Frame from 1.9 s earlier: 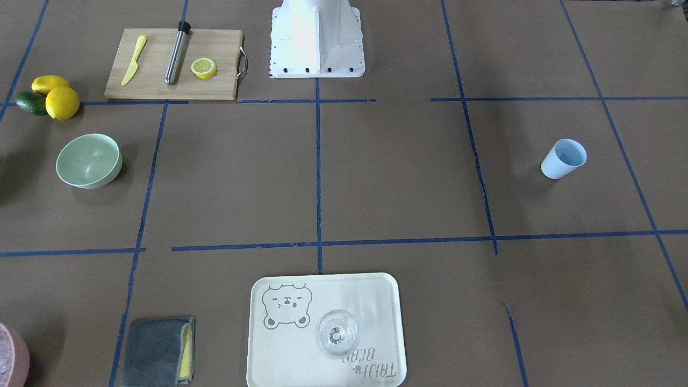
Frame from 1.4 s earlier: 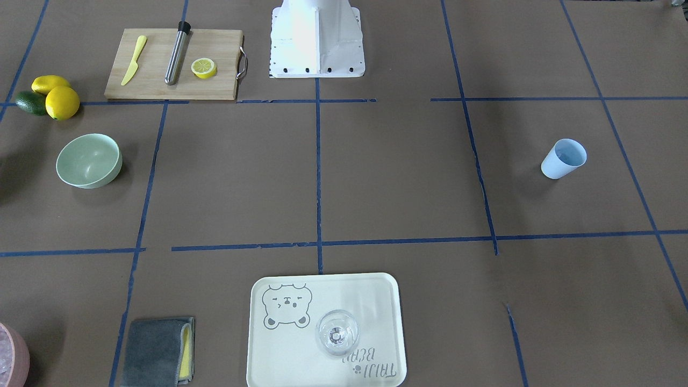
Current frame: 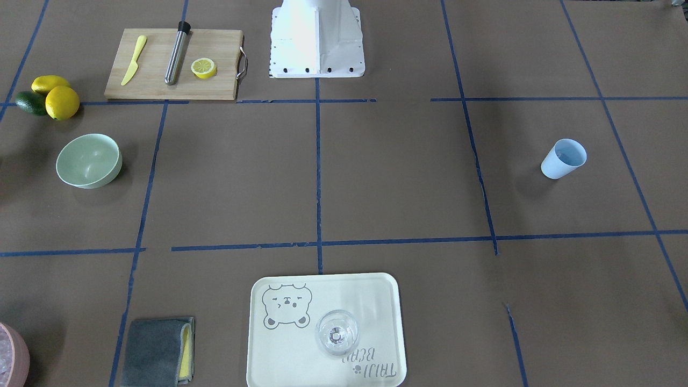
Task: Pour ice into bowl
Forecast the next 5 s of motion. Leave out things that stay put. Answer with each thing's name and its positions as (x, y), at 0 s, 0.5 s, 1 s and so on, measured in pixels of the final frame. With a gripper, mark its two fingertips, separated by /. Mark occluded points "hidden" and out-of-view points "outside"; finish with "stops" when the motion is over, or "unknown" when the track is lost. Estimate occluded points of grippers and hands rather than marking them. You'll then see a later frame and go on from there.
pale green bowl: (89, 161) (89, 161) (89, 161) (101, 162) (115, 162) (213, 163) (317, 162) (389, 169) (398, 170) stops
robot's right gripper: outside (37, 167)/outside (85, 174)/(48, 188) (83, 179)/(65, 187) (88, 177)/(86, 178) (185, 176)/(184, 177) (299, 168)/(298, 168) (368, 174)/(366, 175) (381, 172)/(371, 173) (384, 173)/(345, 176) (279, 199)/(231, 208)

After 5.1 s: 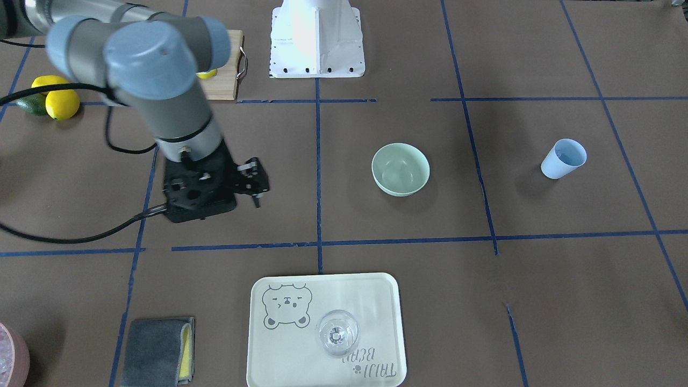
robot's left gripper: outside outside outside outside/(681, 150) (647, 167)/(602, 157) (610, 144)/(571, 139) (600, 138)/(564, 137) (593, 137)/(558, 137) (583, 144)/(549, 145) (570, 155)/(536, 155) (585, 163)/(552, 165)
robot's right gripper: (258, 204)/(209, 215) (42, 227)/outside outside outside outside stops

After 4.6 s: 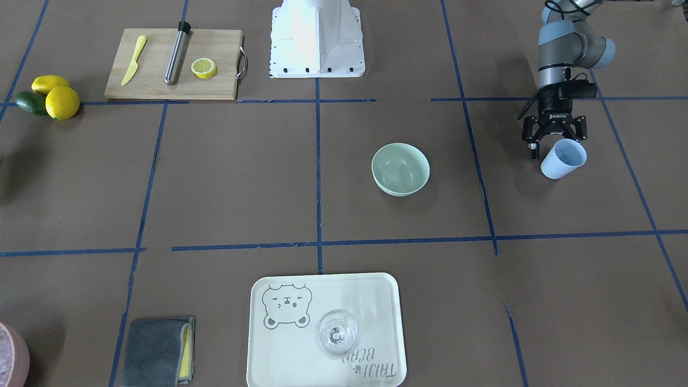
light blue cup: (563, 158) (565, 159) (567, 160) (569, 161) (552, 158) (535, 155) (513, 161) (488, 169) (465, 176) (457, 172) (448, 168)
robot's left gripper: (571, 158)/(538, 159) (589, 164)/(555, 167) (584, 168)/(550, 171) (579, 172)/(550, 175) (571, 174)/(546, 175) (550, 170)/(522, 167) (525, 176)/(494, 172) (497, 186)/(469, 184) (482, 190)/(460, 192) (466, 182)/(453, 187) (455, 179)/(449, 184)

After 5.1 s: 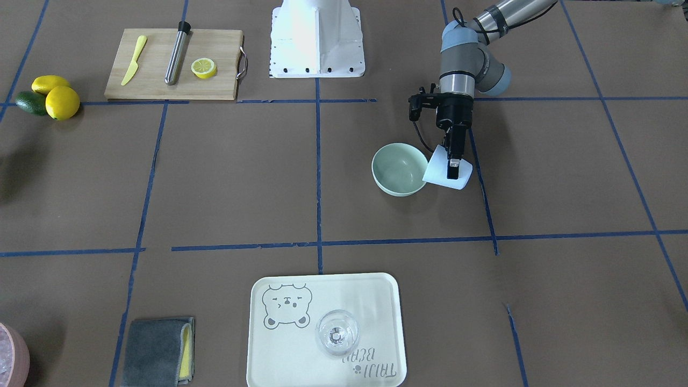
light blue cup: (447, 168) (445, 166) (443, 164) (441, 160) (439, 152) (440, 146) (446, 146) (465, 148) (518, 156) (555, 162) (585, 167)
robot's left gripper: (454, 179)/(449, 184) (448, 176)/(450, 182) (443, 173)/(451, 180) (442, 172)/(451, 179) (441, 164)/(448, 173) (443, 156)/(430, 164) (439, 160)/(411, 156) (473, 168)/(445, 161) (550, 171)/(522, 168) (591, 174)/(565, 175) (594, 180)/(569, 183)

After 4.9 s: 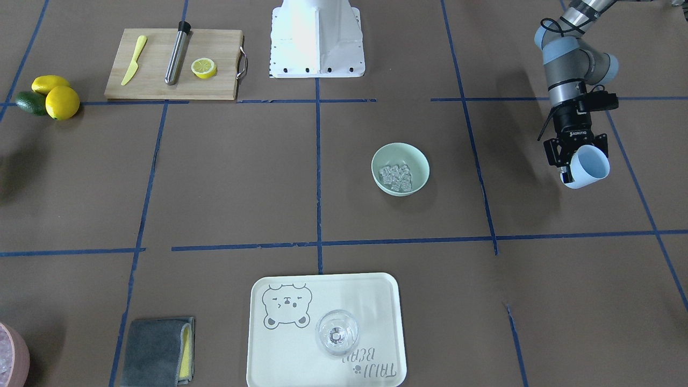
light blue cup: (586, 167) (582, 170) (577, 173) stops
robot's left gripper: (596, 179)/(570, 181) (592, 182)/(567, 186) (596, 180)/(563, 185) (600, 176)/(566, 180) (613, 161)/(575, 164) (652, 165)/(603, 167) outside outside outside outside outside
robot's right gripper: outside outside outside outside outside outside outside outside (60, 177)/(7, 206) (182, 157)/(138, 184) (292, 141)/(250, 161)

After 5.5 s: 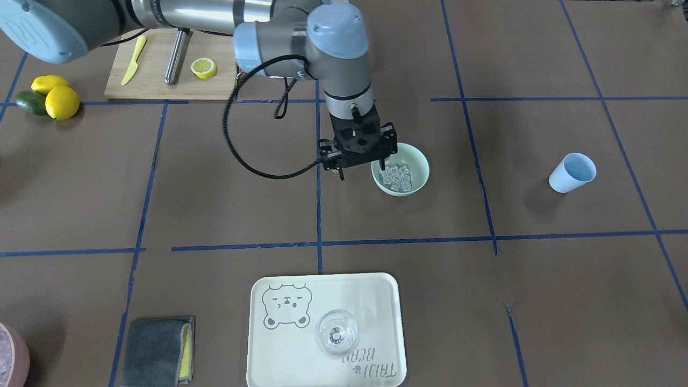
pale green bowl: (400, 170) (400, 170) (402, 170) (405, 168) (397, 166) (315, 181) (204, 191) (113, 188) (83, 175) (77, 173) (77, 175)
ice cubes: (397, 177) (397, 177) (398, 177) (400, 176) (393, 174) (319, 189) (214, 197) (125, 193) (94, 180) (87, 179) (88, 181)
robot's right gripper: (379, 168)/(342, 177) (394, 175)/(362, 181) (386, 175)/(367, 179) (378, 175)/(376, 175) (380, 170)/(378, 171) (298, 189)/(297, 189) (168, 207)/(166, 208) (73, 196)/(71, 196) (51, 182)/(50, 182) (49, 184)/(47, 185) (60, 185)/(41, 191)

